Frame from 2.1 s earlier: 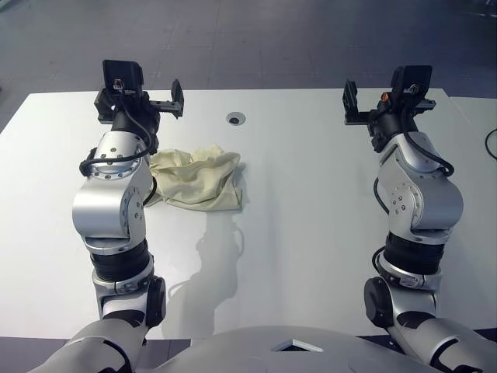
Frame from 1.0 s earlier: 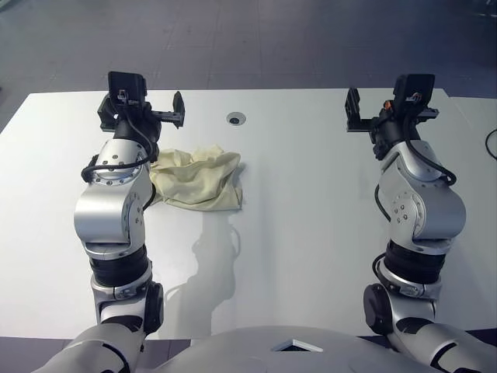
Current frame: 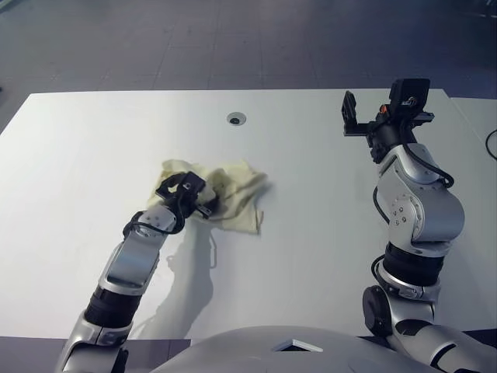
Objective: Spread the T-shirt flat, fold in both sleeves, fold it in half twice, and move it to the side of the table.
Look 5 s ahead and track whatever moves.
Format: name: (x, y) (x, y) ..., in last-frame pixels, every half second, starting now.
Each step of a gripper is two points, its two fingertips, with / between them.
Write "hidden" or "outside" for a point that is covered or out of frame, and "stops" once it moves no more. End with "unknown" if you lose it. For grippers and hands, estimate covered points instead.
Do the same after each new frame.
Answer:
pale yellow T-shirt: (211, 196) (243, 226) (243, 226) (243, 226) (242, 225) (246, 219) (250, 217) (251, 211) (253, 206) (256, 190) (264, 132)
left gripper: (174, 177)/(217, 200) (194, 179)/(241, 200) (162, 136)/(215, 155) (161, 133)/(215, 152) (164, 128)/(217, 151) (182, 124)/(218, 159) (219, 147)/(219, 191) (221, 155)/(221, 184) (222, 162)/(222, 178) (222, 153)/(222, 157) (216, 73)/(217, 77)
right gripper: (348, 91)/(415, 90) (301, 152)/(339, 125) (269, 235)/(280, 194) (270, 231)/(275, 207) (276, 223)/(277, 213) (290, 203)/(291, 197) (293, 194)/(295, 188) (295, 183)/(296, 178) (297, 172)/(298, 168) (300, 148)/(300, 144) (303, 70)/(304, 66)

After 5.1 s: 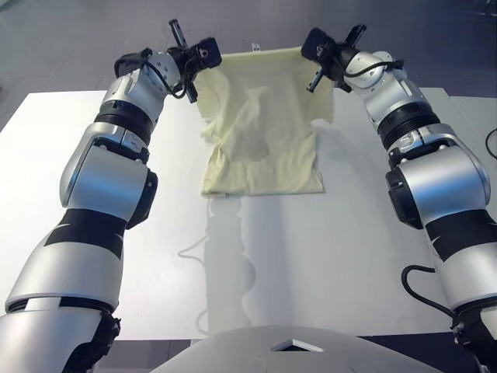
pale yellow T-shirt: (266, 120) (266, 87) (266, 54) (266, 99) (266, 143) (266, 188) (266, 232) (266, 250) (266, 250) (265, 249) (262, 245)
left gripper: (215, 57)/(216, 61) outside outside outside (203, 165)/(203, 169) (206, 192)/(203, 201) (212, 237)/(202, 255) (212, 168)/(209, 198) (208, 128)/(218, 165) (209, 131)/(218, 170) (206, 128)/(213, 167)
right gripper: (304, 54)/(304, 51) outside outside outside (316, 182)/(323, 169) (320, 217)/(322, 202) (328, 276)/(320, 258) (309, 222)/(307, 196) (285, 164)/(299, 133) (283, 169)/(297, 135) (282, 169)/(297, 135)

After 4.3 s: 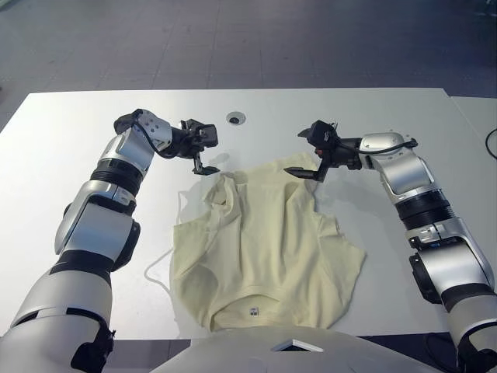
pale yellow T-shirt: (266, 250) (263, 247) (261, 243) (258, 241) (257, 240) (257, 240) (257, 240) (260, 236) (267, 226) (269, 222) (269, 223)
left gripper: (210, 132)/(221, 171) (207, 129)/(215, 168) (204, 126)/(209, 165) (213, 110)/(212, 152) (174, 53)/(198, 95) (105, 0)/(160, 40) (97, 3)/(151, 47) (111, 17)/(164, 58) (129, 42)/(181, 75) (129, 122)/(179, 139) (136, 181)/(174, 188)
right gripper: (283, 169)/(297, 135) (283, 169)/(297, 135) (282, 169)/(297, 135) (274, 161)/(291, 127) (274, 149)/(301, 117) (292, 143)/(331, 118) (295, 147)/(331, 125) (285, 141)/(321, 121) (303, 118)/(346, 102) (340, 148)/(389, 146) (358, 187)/(398, 193)

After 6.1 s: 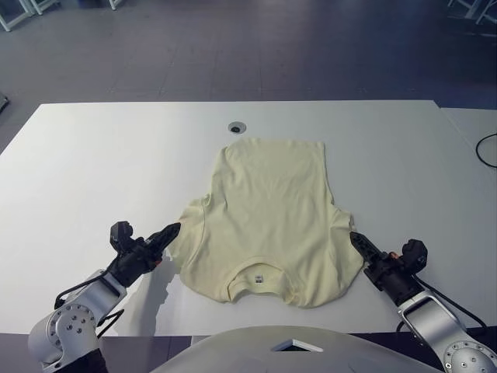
left gripper: (180, 223)/(178, 229) (180, 226)/(176, 241) (200, 219)/(196, 245) (228, 213)/(226, 241) (246, 222)/(248, 243) (257, 214)/(255, 232) (225, 175)/(228, 199) (176, 183)/(202, 210) (202, 216)/(209, 247) (228, 248)/(216, 284) (226, 261)/(216, 280)
right gripper: (350, 232)/(353, 239) (353, 230)/(359, 252) (341, 219)/(349, 252) (317, 209)/(326, 243) (293, 213)/(305, 245) (292, 204)/(307, 236) (320, 197)/(344, 204) (333, 223)/(362, 203) (314, 238)/(337, 250) (296, 253)/(311, 297) (300, 266)/(311, 290)

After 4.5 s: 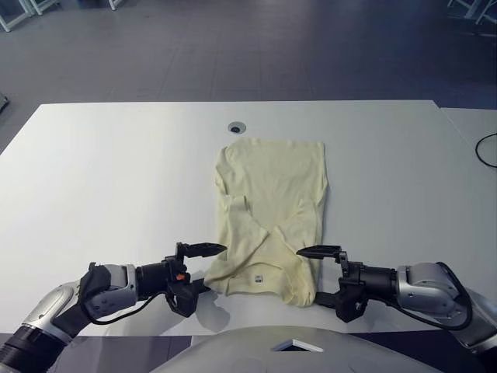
pale yellow T-shirt: (269, 221) (269, 221) (270, 225) (271, 235) (274, 246) (275, 242) (274, 213) (273, 202) (273, 201) (272, 201) (271, 197)
left gripper: (228, 248)/(216, 284) (226, 261)/(216, 280) (227, 276)/(218, 285) (231, 293)/(222, 303) (231, 301)/(227, 314) (231, 276)/(232, 291) (237, 202)/(232, 204) (240, 157)/(235, 160) (239, 160)/(235, 163) (238, 163)/(234, 166) (229, 141)/(230, 147)
right gripper: (296, 253)/(311, 297) (300, 266)/(311, 290) (304, 279)/(313, 290) (308, 295)/(318, 302) (319, 305)/(332, 313) (328, 278)/(338, 289) (317, 199)/(320, 210) (309, 164)/(310, 174) (308, 162)/(309, 170) (302, 163)/(304, 169) (305, 149)/(314, 149)

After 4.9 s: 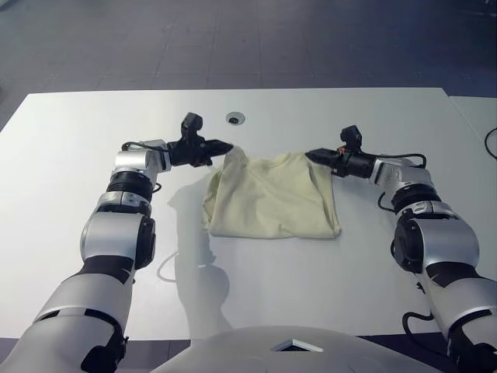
pale yellow T-shirt: (271, 197) (271, 197) (273, 197) (269, 200) (256, 205) (250, 207) (250, 207) (248, 210) (243, 212) (239, 211) (239, 211)
left gripper: (233, 146)/(230, 150) (214, 123)/(231, 134) (212, 168)/(239, 199) (217, 148)/(230, 190) (222, 94)/(226, 144) (213, 152)/(221, 199) (212, 208)/(231, 251) (215, 213)/(231, 256) (208, 206)/(217, 252) (203, 212)/(209, 262) (210, 242)/(210, 295)
right gripper: (305, 154)/(312, 156) (304, 129)/(321, 120) (297, 173)/(311, 142) (300, 178)/(310, 139) (293, 170)/(301, 124) (321, 235)/(323, 186) (350, 284)/(344, 233) (348, 272)/(340, 223) (333, 265)/(327, 217) (318, 275)/(314, 229) (313, 278)/(308, 233)

